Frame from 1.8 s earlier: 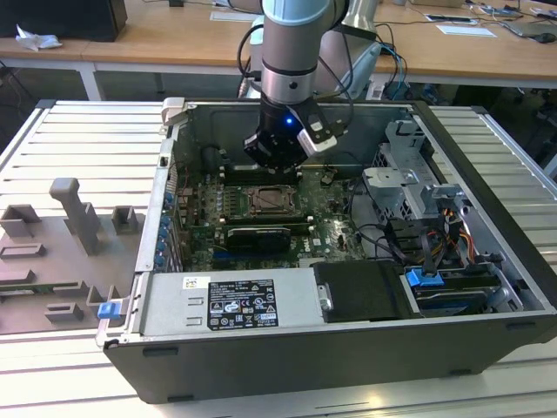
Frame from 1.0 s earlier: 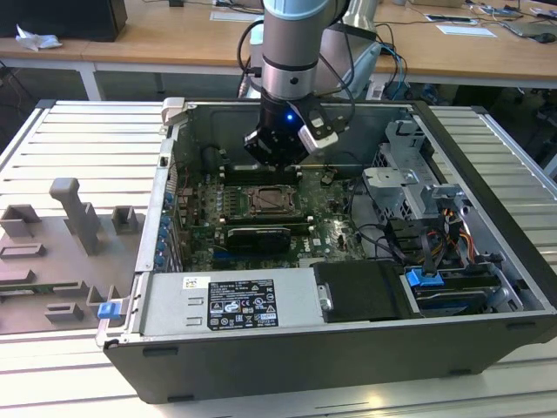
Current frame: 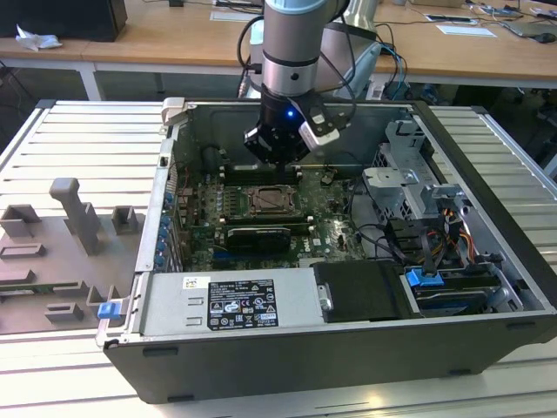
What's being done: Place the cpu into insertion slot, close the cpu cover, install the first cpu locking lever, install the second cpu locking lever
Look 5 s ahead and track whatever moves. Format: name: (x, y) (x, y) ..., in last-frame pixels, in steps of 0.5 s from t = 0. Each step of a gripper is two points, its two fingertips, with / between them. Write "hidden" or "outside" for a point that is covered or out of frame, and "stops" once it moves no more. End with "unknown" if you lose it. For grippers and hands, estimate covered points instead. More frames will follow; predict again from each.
gripper: (279, 179)/(278, 179) (279, 179)/(279, 179) (279, 182)/(279, 182) (280, 186)/(280, 186) (280, 183)/(280, 183) (281, 184)/(280, 184) (281, 186)/(281, 186) (282, 192)/(281, 192) stops

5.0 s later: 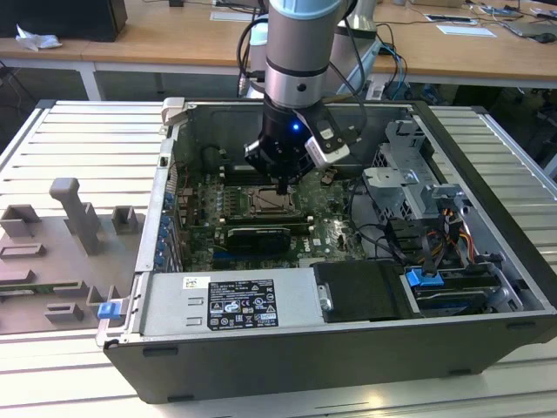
gripper: (281, 194)/(281, 194) (282, 197)/(281, 197) (282, 199)/(282, 199) (282, 201)/(282, 201) (280, 202)/(279, 202) (274, 203)/(274, 203) (270, 204)/(270, 204) (267, 205)/(267, 205) (266, 208)/(266, 208) (265, 208)/(264, 208) (258, 208)/(258, 208)

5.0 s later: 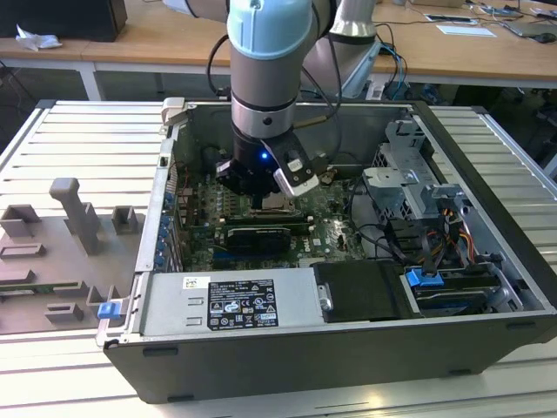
gripper: (258, 208)/(258, 208) (257, 211)/(257, 211) (256, 212)/(256, 212) (255, 213)/(255, 213) (253, 216)/(253, 216) (251, 218)/(251, 218) (250, 218)/(249, 218) (249, 217)/(248, 217) (247, 217)/(247, 217) stops

